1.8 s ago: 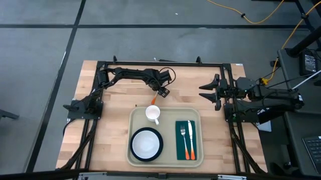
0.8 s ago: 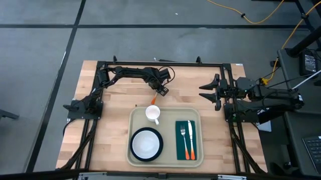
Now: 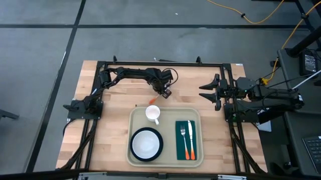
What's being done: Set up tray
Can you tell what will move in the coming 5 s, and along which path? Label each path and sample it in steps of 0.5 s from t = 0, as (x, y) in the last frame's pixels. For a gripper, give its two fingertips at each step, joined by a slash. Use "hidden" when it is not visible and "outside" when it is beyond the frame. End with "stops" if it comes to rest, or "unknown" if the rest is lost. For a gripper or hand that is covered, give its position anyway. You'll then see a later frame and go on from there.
orange-handled spoon: (160, 94) (166, 90) (168, 87) (172, 101) (172, 121) (173, 136) (181, 141) (183, 140) (181, 139) stops
robot's left gripper: (162, 93)/(162, 93) (168, 89)/(168, 89) (171, 83)/(171, 83) (175, 94)/(175, 94) (174, 112)/(174, 112) (173, 132)/(173, 132) (188, 140)/(188, 140) (182, 136)/(182, 136) (182, 137)/(182, 137) (182, 137)/(182, 137) (180, 135)/(180, 135)
robot's right gripper: (199, 94)/(199, 88) (199, 94)/(199, 88) (199, 96)/(199, 91) (200, 100)/(200, 95) (200, 101)/(200, 96) (200, 101)/(200, 97) (202, 108)/(200, 103) (206, 111)/(203, 105) (208, 109)/(205, 103) stops

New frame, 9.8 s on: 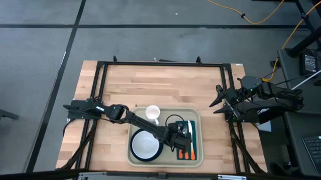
robot's left gripper: (180, 137)/(182, 137) (181, 137)/(183, 137) (175, 133)/(176, 133) (169, 110)/(171, 110) (117, 61)/(119, 62) (104, 70)/(105, 70) (127, 98)/(127, 99) (128, 92)/(128, 93) (123, 89)/(124, 89) (124, 91)/(125, 92) (124, 91)/(125, 92)
robot's right gripper: (213, 113)/(209, 107) (213, 113)/(209, 107) (213, 113)/(209, 107) (210, 107)/(208, 101) (214, 71)/(217, 65) (210, 78)/(213, 73) (205, 79)/(207, 75) (206, 78)/(208, 74) (206, 85)/(207, 80) (205, 93)/(205, 89) (201, 97)/(202, 92)

